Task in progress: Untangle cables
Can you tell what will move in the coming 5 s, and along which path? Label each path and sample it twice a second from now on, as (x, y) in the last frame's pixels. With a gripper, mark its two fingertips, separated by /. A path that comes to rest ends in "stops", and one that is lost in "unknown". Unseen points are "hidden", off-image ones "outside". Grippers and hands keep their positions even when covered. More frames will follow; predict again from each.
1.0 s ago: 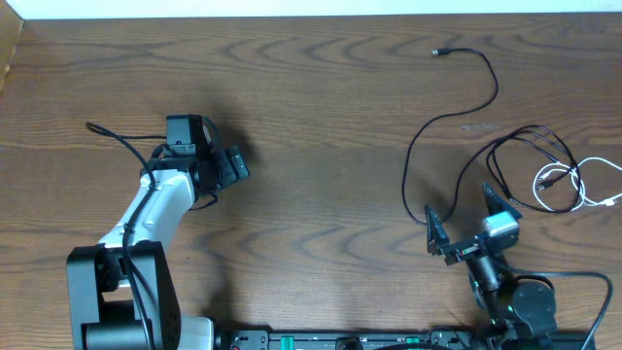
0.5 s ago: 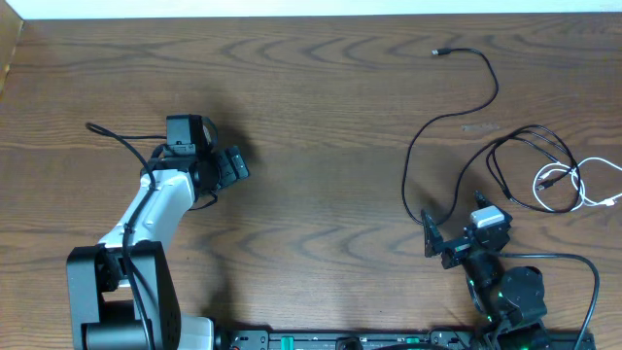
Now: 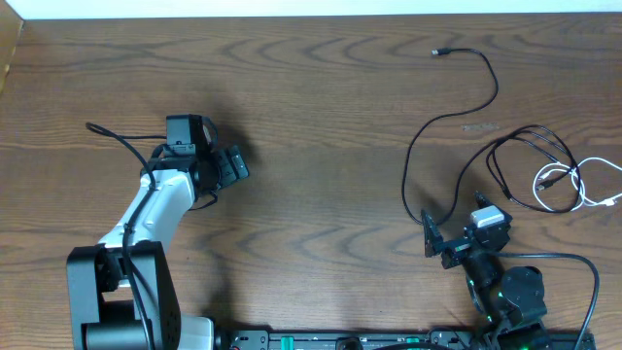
robot's left gripper: (204, 182)/(243, 165) (199, 175)/(238, 158) (182, 198)/(226, 181) (186, 232)/(229, 217) (174, 216)/(219, 204) (156, 188)/(208, 183) (168, 187)/(216, 183) (182, 201)/(226, 194) stops

